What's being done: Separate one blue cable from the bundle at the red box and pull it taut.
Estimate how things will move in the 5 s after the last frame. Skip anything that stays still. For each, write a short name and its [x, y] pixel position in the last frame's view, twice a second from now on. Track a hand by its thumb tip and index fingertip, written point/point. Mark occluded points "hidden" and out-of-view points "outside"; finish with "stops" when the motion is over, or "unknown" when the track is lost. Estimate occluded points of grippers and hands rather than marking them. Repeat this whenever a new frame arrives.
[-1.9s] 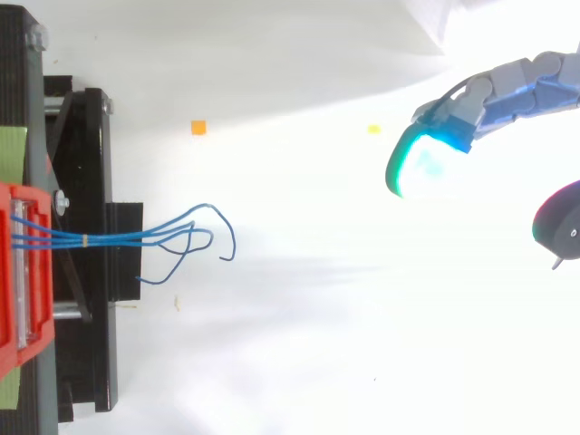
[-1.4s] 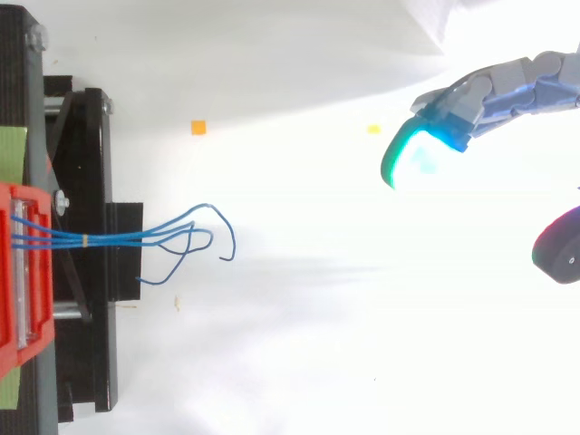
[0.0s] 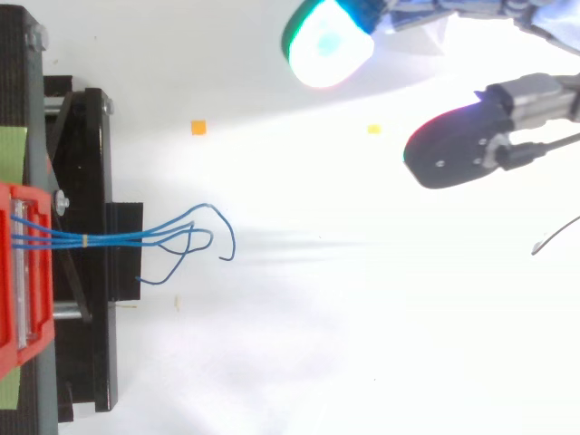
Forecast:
robot hand with glowing fingertips: [406, 156]/[309, 78] [336, 173]/[251, 99] [280, 189]/[204, 118] [242, 212]/[171, 146] [205, 247]/[136, 191] [179, 270]/[112, 223] [169, 275]/[107, 237] [160, 279]/[102, 252] [152, 284]/[99, 263] [146, 290]/[101, 271] [140, 296]/[103, 279]

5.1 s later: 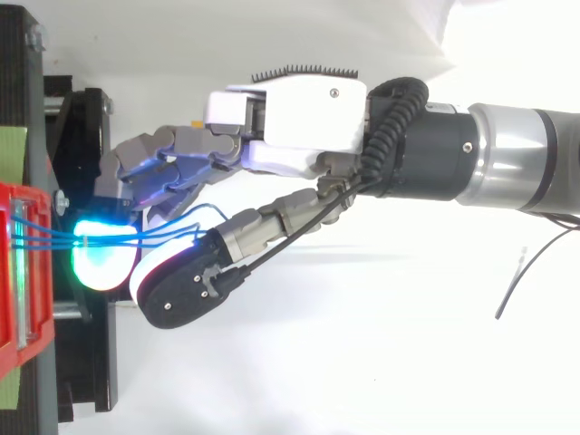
blue cable with hooked end: [141, 233] [151, 222] [161, 212] [176, 204] [164, 226] [158, 239] [156, 247] [153, 254] stops
blue cable with looped end: [131, 240] [137, 233] [143, 227] [152, 226] [146, 239] [143, 249] [141, 255] [139, 262] stops
blue cable with bent end: [132, 245] [137, 238] [142, 232] [149, 232] [144, 246] [140, 255] [138, 261] [137, 268] stops
small yellow tape band: [86, 241] [88, 235] [90, 229] [87, 230] [93, 242] [100, 250] [109, 256] [118, 262] [122, 264] stops
robot hand with glowing fingertips: [139, 297]/[103, 281] [133, 289]/[104, 275] [128, 281]/[106, 268] [121, 281]/[103, 270] [118, 288]/[106, 280] [120, 295]/[112, 285] [126, 301]/[120, 288] [132, 307]/[128, 290] [132, 307]/[132, 291] [129, 303]/[134, 291] [129, 302]/[135, 291]

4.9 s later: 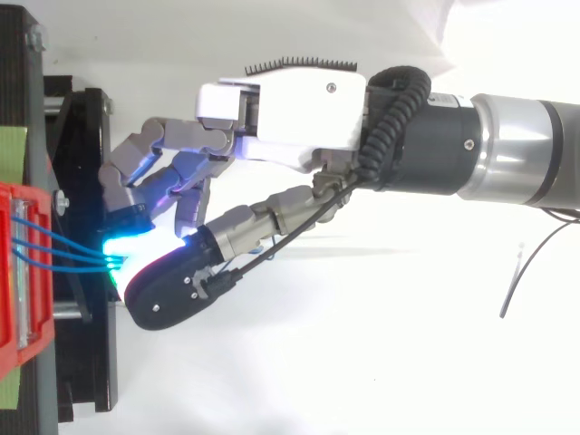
small yellow tape band: [124, 263] [126, 263] [127, 263] [126, 264] [126, 267] [129, 267] [135, 264] [129, 265] [127, 266] [133, 266] [137, 266]
robot hand with glowing fingertips: [127, 300]/[135, 291] [135, 311]/[136, 291] [143, 321]/[137, 292] [128, 305]/[134, 291] [126, 307]/[132, 292] [138, 319]/[136, 291] [163, 339]/[145, 290] [139, 321]/[131, 288] [126, 312]/[123, 287] [131, 316]/[129, 289] [131, 315]/[133, 290]

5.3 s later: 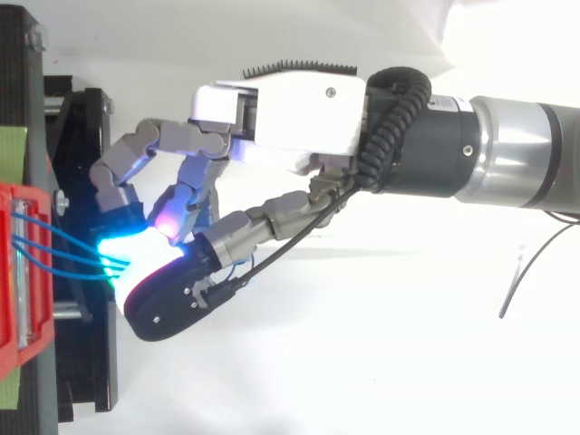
blue cable with hooked end: [152, 264] [152, 267] [154, 268] [157, 266] [152, 275] stops
blue cable with looped end: [139, 271] [139, 274] [140, 274] [140, 274] [138, 282] stops
blue cable with bent end: [136, 276] [136, 280] [138, 279] [137, 282] [135, 289] stops
small yellow tape band: hidden [139, 275] [139, 274] hidden hidden [132, 290] [131, 290] [130, 289] hidden hidden hidden
robot hand with glowing fingertips: [125, 311]/[133, 291] [133, 323]/[135, 293] [151, 338]/[137, 293] [119, 303]/[132, 293] [126, 314]/[132, 294] [138, 326]/[132, 295] [137, 328]/[130, 295] [137, 329]/[127, 296] [129, 320]/[126, 296] [124, 315]/[127, 295] [133, 325]/[128, 295]

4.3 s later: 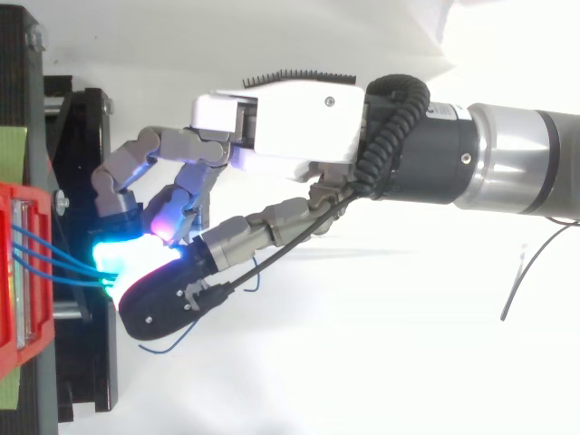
blue cable with hooked end: [154, 274] [153, 277] [153, 281] [151, 285] [149, 288] [148, 289] [149, 290] [156, 291] [172, 264] [159, 244] [154, 243]
blue cable with looped end: [138, 281] [137, 284] [137, 287] [136, 290] [134, 293] [134, 293] [134, 293] [136, 294] [139, 295] [134, 303] [133, 308]
blue cable with bent end: [134, 289] [134, 291] [134, 292] [133, 294] [131, 297] [131, 298] [131, 297] [133, 297] [137, 299] [133, 324] [132, 330]
small yellow tape band: hidden hidden [129, 286] [131, 288] [135, 291] [138, 292] [140, 293] [139, 293] [127, 282] [118, 255] [120, 254]
robot hand with glowing fingertips: [121, 311]/[126, 295] [130, 321]/[127, 295] [139, 330]/[129, 295] [145, 338]/[131, 297] [150, 344]/[134, 300] [157, 350]/[137, 301] [166, 357]/[141, 299] [171, 361]/[141, 300] [139, 335]/[131, 301] [129, 324]/[126, 304] [160, 354]/[131, 302]

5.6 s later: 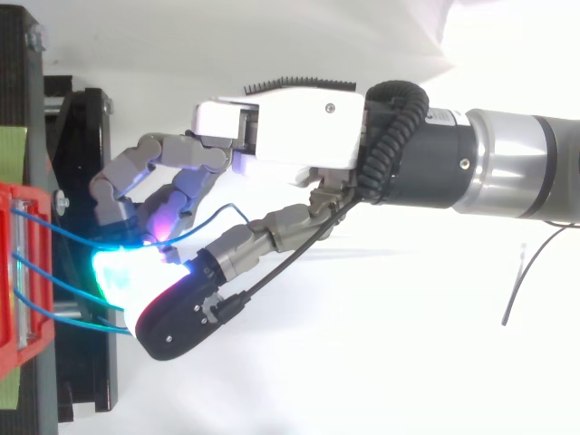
blue cable with hooked end: [152, 244] [151, 242] [156, 234] [159, 236] [169, 243] [178, 244] [179, 250] [179, 257] [183, 262] [188, 264] [188, 266]
small yellow tape band: [120, 254] [120, 253] [118, 246] [119, 248] [118, 256] [119, 257] [119, 262] [119, 266] [127, 273] [131, 281] [131, 283]
robot hand with glowing fingertips: [135, 330]/[128, 302] [157, 339]/[130, 302] [154, 326]/[132, 293] [167, 318]/[152, 290] [196, 307]/[179, 270] [219, 289]/[198, 251] [215, 296]/[189, 252] [211, 303]/[181, 254] [206, 301]/[184, 259] [200, 298]/[188, 263] [199, 297]/[189, 264]

